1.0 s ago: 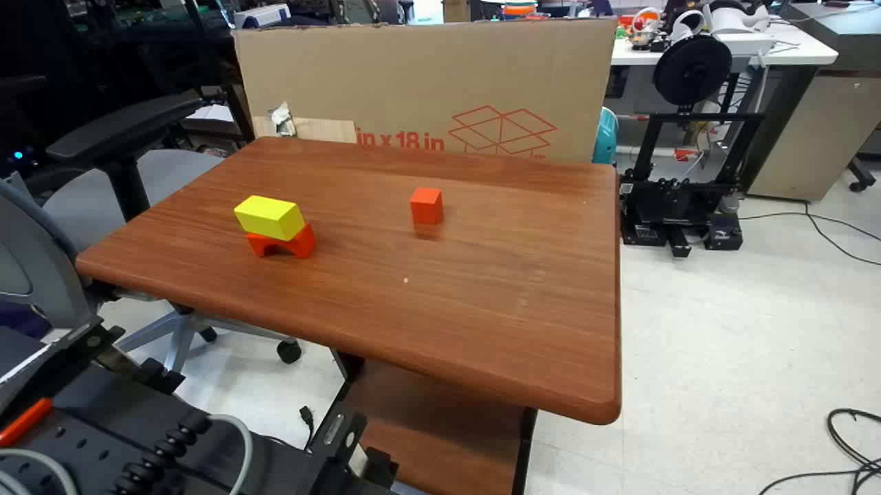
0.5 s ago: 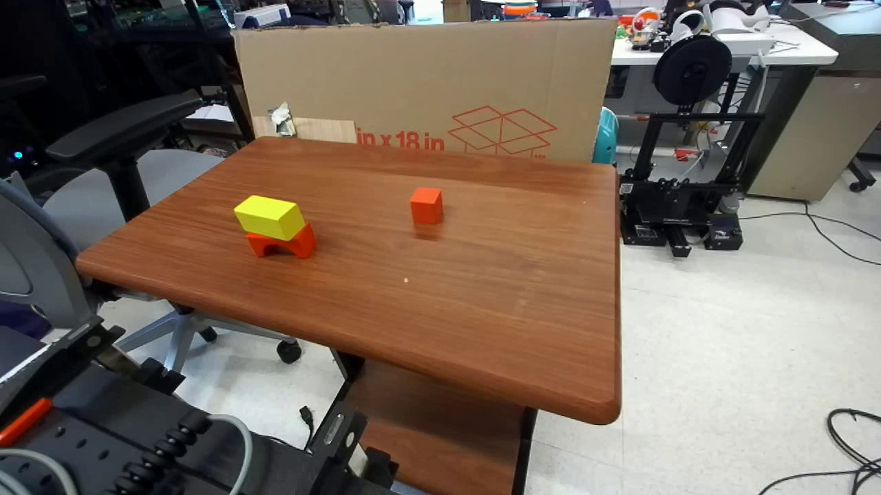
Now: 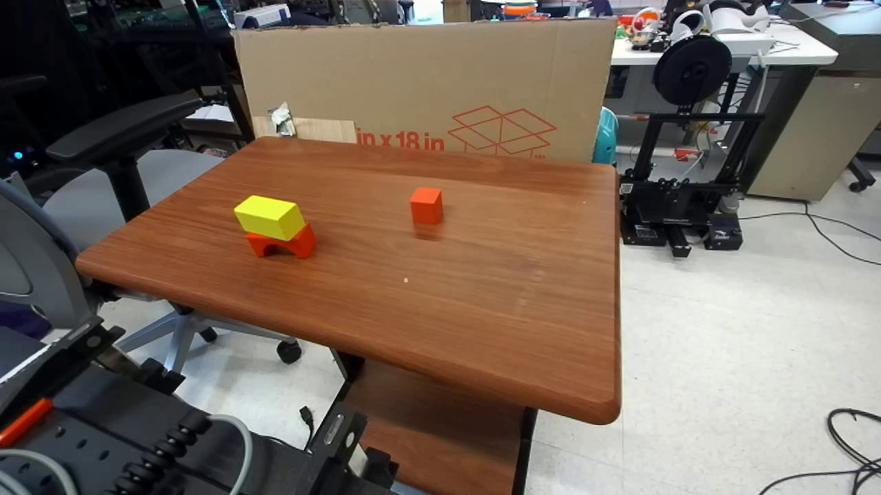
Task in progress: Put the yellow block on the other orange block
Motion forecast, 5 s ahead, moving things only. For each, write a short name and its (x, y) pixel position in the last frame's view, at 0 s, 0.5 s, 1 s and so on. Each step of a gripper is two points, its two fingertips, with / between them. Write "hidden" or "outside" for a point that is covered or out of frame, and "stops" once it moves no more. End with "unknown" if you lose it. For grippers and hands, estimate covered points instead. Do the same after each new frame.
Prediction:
yellow rectangular block: (270, 217) (270, 217) (270, 217) (270, 217) (270, 217) (269, 217) (274, 213) (314, 199) (418, 182) (445, 166) (434, 168)
gripper: outside outside (231, 42)/(125, 35) (273, 154)/(191, 141) (294, 192)/(225, 179) (298, 211)/(236, 201) (297, 222)/(256, 216) (344, 209)/(302, 200) (457, 202)/(406, 187) (483, 175)/(429, 170) (468, 175)/(417, 172)

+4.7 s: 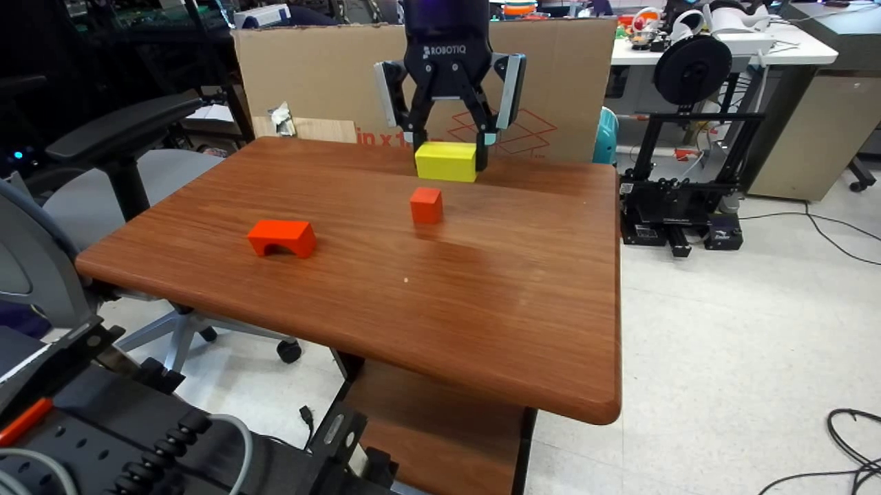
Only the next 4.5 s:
yellow rectangular block: (446, 161) (423, 175) (420, 173) (420, 173) (424, 181) stops
gripper: (479, 171)/(426, 169) (452, 185)/(401, 180) (438, 196)/(386, 188) (450, 182)/(400, 174) (454, 194)/(405, 188) (457, 190)/(408, 186) (450, 189)/(403, 186) (448, 189)/(401, 186) (464, 182)/(396, 178) (466, 67)/(393, 73)

